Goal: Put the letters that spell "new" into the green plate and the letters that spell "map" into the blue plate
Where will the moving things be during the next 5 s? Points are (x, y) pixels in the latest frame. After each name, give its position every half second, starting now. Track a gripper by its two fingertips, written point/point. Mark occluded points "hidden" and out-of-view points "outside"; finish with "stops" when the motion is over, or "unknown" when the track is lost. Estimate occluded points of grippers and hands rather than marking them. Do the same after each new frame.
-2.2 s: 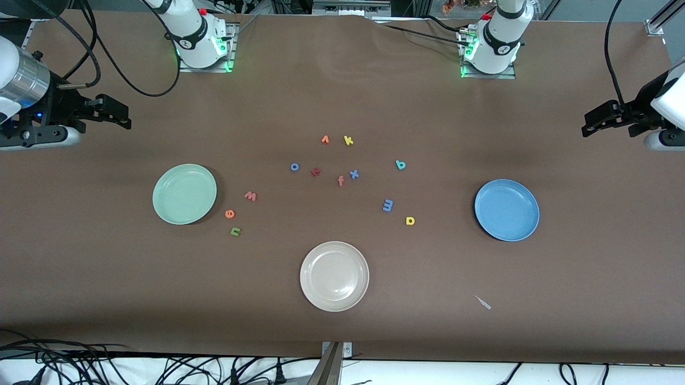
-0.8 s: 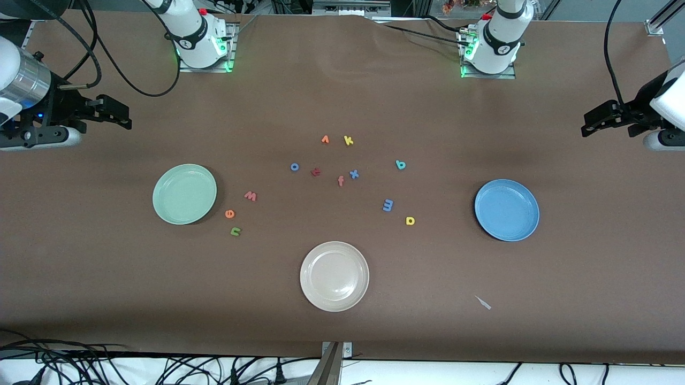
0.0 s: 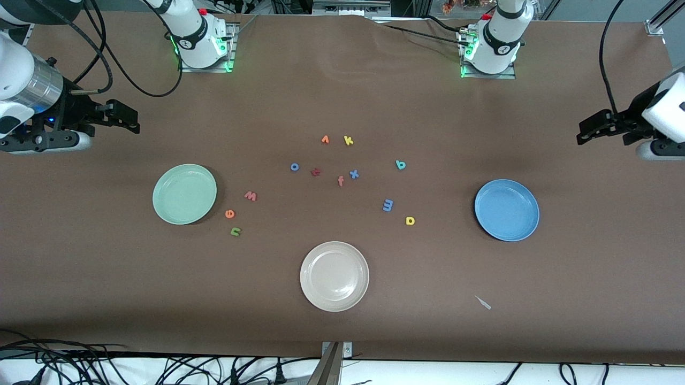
robot's left gripper: (579, 141)/(622, 142) (567, 159)/(609, 160) (536, 191)/(573, 193) (448, 207)/(480, 211) (398, 203)/(426, 211) (375, 201)/(403, 208) (372, 208)/(399, 215) (375, 209)/(397, 215) (371, 206)/(393, 213) (374, 208)/(395, 214) (379, 208)/(394, 213)
robot's right gripper: (96, 133)/(136, 130) (107, 145)/(146, 142) (138, 158)/(176, 156) (168, 176)/(203, 175) (194, 187)/(225, 185) (210, 200)/(239, 198) (218, 211)/(245, 208) (221, 213)/(245, 210) (221, 215)/(243, 212) (223, 216)/(242, 213) (226, 217)/(239, 215)

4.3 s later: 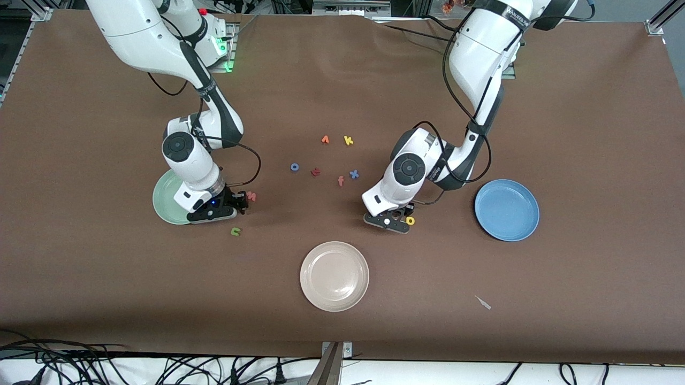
robot's left gripper: (374, 208)/(395, 214) (376, 208)/(394, 213) (381, 208)/(392, 211) (389, 207)/(397, 209) (450, 205)/(458, 208) (506, 203)/(513, 207) (504, 199)/(514, 204) (464, 203)/(493, 210) (415, 217)/(444, 220) (397, 225)/(425, 226) (399, 225)/(420, 225)
robot's right gripper: (222, 215)/(242, 212) (224, 216)/(241, 214) (228, 217)/(236, 216) (215, 210)/(224, 208) (181, 200)/(190, 199) (179, 198)/(197, 194) (199, 211)/(219, 209) (214, 223)/(231, 226) (226, 229)/(242, 233) (233, 230)/(248, 233) (232, 232)/(242, 234)

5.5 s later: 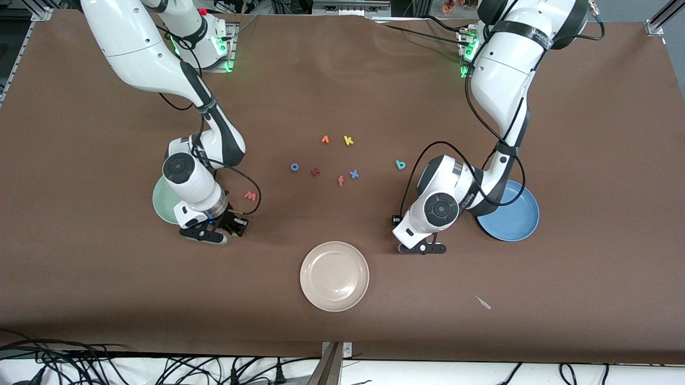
green letter n: (236, 231) (214, 225) hidden hidden hidden hidden hidden hidden hidden hidden hidden
robot's left gripper: (401, 224)/(418, 224) (407, 224)/(415, 224) (439, 216)/(448, 217) (487, 205)/(495, 207) (489, 195)/(504, 200) (453, 179)/(482, 184) (405, 169)/(431, 165) (387, 166)/(412, 158) (391, 167)/(410, 161) (396, 165)/(403, 163) (416, 167)/(424, 165)
robot's right gripper: (233, 233)/(240, 234) (214, 228)/(222, 229) (186, 190)/(197, 190) (186, 183)/(201, 184) (230, 182)/(247, 185) (242, 191)/(258, 194) (245, 193)/(256, 195) (244, 195)/(254, 196) (239, 196)/(249, 198) (234, 201)/(253, 204) (239, 205)/(257, 208)

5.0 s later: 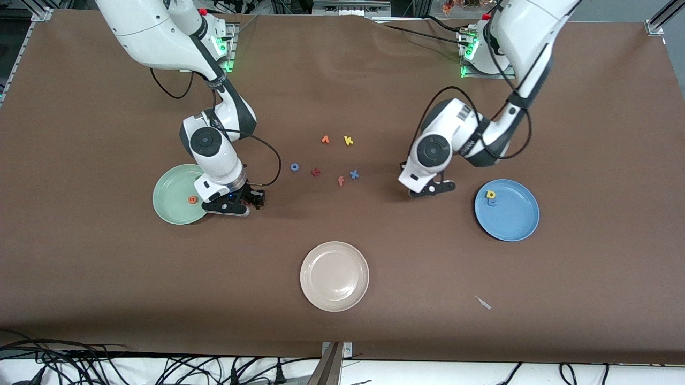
robot's left gripper: (417, 167)/(425, 165) (486, 182)/(495, 185) (510, 189)/(525, 197) (553, 190)/(586, 201) (580, 183)/(616, 191) (591, 171)/(632, 177) (581, 142)/(625, 150) stops

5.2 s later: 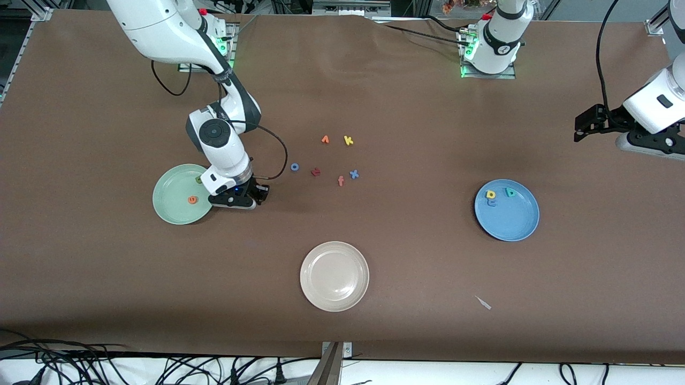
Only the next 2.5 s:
robot's right gripper: (247, 201)/(260, 203) (246, 201)/(257, 201) (203, 204)/(215, 203) (171, 188)/(194, 186) (155, 175)/(188, 174) (120, 140)/(159, 142)

